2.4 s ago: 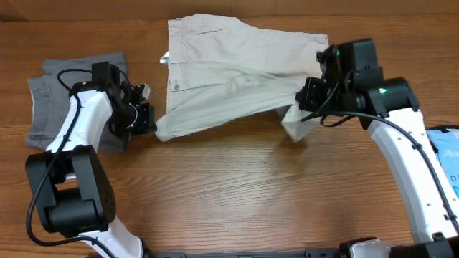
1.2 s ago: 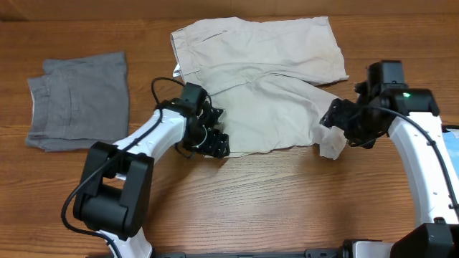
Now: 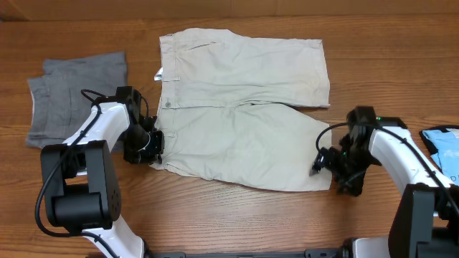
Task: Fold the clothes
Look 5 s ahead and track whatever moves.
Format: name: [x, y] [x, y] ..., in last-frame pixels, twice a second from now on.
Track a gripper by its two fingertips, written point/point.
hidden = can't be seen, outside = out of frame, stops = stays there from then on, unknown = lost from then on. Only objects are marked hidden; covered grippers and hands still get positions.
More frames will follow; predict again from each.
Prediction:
beige shorts: [242, 110] [242, 106] [242, 102] [239, 114] [230, 128] [228, 130] [228, 128] [228, 123] stops
robot's left gripper: [160, 162]/[160, 162] [159, 159]/[159, 159] [152, 151]/[152, 151] [145, 157]/[145, 157] [119, 159]/[134, 158] [141, 141]/[160, 139] [159, 175]/[176, 174] [159, 175]/[176, 174] [159, 174]/[178, 173] [155, 168]/[175, 167] [154, 167]/[174, 167]
robot's right gripper: [310, 178]/[336, 194] [309, 188]/[310, 189] [337, 162]/[337, 162] [335, 178]/[339, 181] [324, 137]/[346, 151] [306, 146]/[320, 156] [312, 130]/[312, 130] [332, 112]/[356, 127] [304, 178]/[322, 192] [295, 191]/[304, 201] [310, 187]/[310, 187]

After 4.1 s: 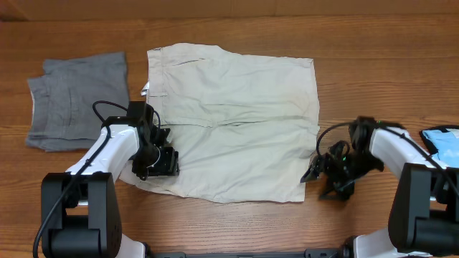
robot's left gripper: [159, 174]/[178, 173] [155, 167]/[175, 166] [154, 167]/[175, 167] [154, 167]/[176, 167] [149, 172]/[176, 171] [151, 186]/[156, 186] [163, 165]/[171, 163] [157, 184]/[162, 182] [147, 183]/[156, 178] [183, 138]/[193, 138] [190, 173]/[200, 172]
robot's right gripper: [301, 183]/[318, 197] [295, 190]/[303, 199] [316, 179]/[316, 179] [331, 185]/[332, 185] [323, 176]/[339, 191] [323, 157]/[340, 174] [313, 150]/[322, 158] [304, 184]/[307, 188] [313, 194]/[313, 194] [316, 140]/[323, 147] [287, 183]/[295, 189]

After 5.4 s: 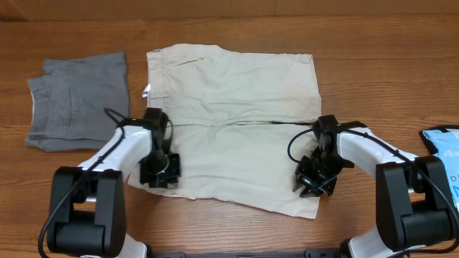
beige shorts: [231, 128] [231, 128] [231, 128] [231, 128] [244, 127] [256, 126] [260, 127] [261, 128] [263, 130] stops
robot's left gripper: [167, 187]/[176, 185] [144, 190]/[151, 187] [175, 134]/[185, 134] [178, 139]/[193, 139] [178, 137]/[194, 138] [177, 139]/[194, 140] [182, 125]/[194, 126] [196, 112]/[199, 112] [191, 119]/[195, 119] [170, 118]/[185, 117] [163, 139]/[181, 139]
robot's right gripper: [295, 192]/[301, 196] [303, 191]/[312, 197] [291, 110]/[298, 114] [300, 64]/[308, 70] [295, 74]/[297, 76] [334, 67]/[336, 70] [333, 86]/[342, 96] [335, 114]/[338, 116] [345, 121]/[351, 129] [355, 114]/[363, 122] [339, 148]/[339, 148]

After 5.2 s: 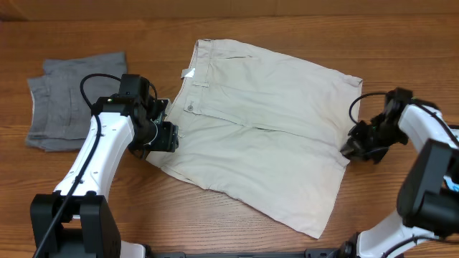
beige shorts: [263, 133] [263, 133] [264, 134] [263, 136] [261, 138] [259, 138] [259, 138] [259, 138] [259, 138] [251, 134] [241, 128]
robot's left gripper: [156, 144]/[177, 145] [151, 161]/[172, 161] [156, 165]/[160, 164] [158, 171]/[159, 171] [161, 153]/[170, 153] [166, 113]/[186, 116] [189, 82]/[204, 85] [187, 57]/[204, 61] [197, 65]/[197, 65] [178, 59]/[178, 59] [171, 62]/[171, 62]
robot's right gripper: [342, 150]/[346, 155] [348, 136]/[366, 154] [336, 149]/[345, 157] [310, 205]/[311, 206] [316, 173]/[320, 178] [320, 147]/[327, 154] [321, 149]/[328, 156] [321, 151]/[328, 158] [320, 152]/[328, 159] [323, 143]/[332, 150] [322, 170]/[326, 173]

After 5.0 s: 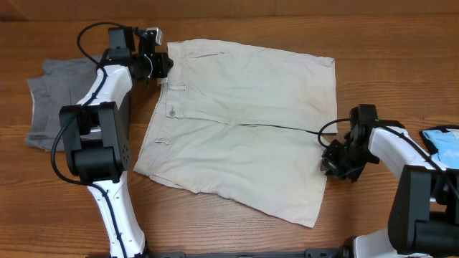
beige shorts: [241, 128] [232, 125] stops
robot's left gripper: [171, 62]/[171, 62] [146, 64]/[146, 64] [134, 69]/[150, 67] [125, 67]/[147, 66] [131, 113]/[150, 110] [133, 131]/[152, 128] [143, 151]/[160, 147] [143, 167]/[162, 162] [149, 179]/[159, 174] [153, 179]/[153, 179] [155, 160]/[155, 160]
robot's right gripper: [322, 170]/[326, 173] [324, 173]/[324, 173] [326, 174]/[338, 183] [327, 134]/[341, 145] [324, 133]/[324, 133] [323, 137]/[328, 142] [345, 132]/[345, 132] [336, 137]/[348, 151] [338, 134]/[354, 152] [337, 138]/[353, 156] [336, 140]/[353, 158]

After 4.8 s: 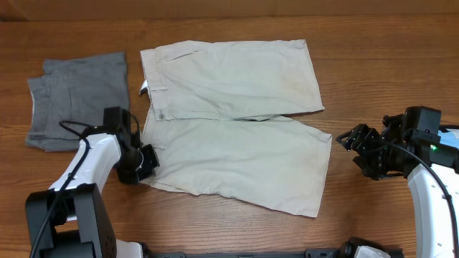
robot's left gripper: [154, 174]/[154, 174] [141, 176]/[159, 167] [136, 184]/[154, 174] [142, 177]/[144, 176] [139, 170]/[140, 169] [142, 169]/[143, 168] [142, 169]/[144, 168] [142, 169]/[145, 167] stops
robot's right gripper: [336, 140]/[353, 158] [336, 140]/[354, 159] [335, 141]/[354, 160] [335, 141]/[354, 159] [328, 161]/[348, 184] [308, 208]/[321, 227] [305, 212]/[316, 230] [300, 199]/[315, 217] [287, 212]/[306, 227] [291, 210]/[311, 225] [300, 219]/[304, 222]

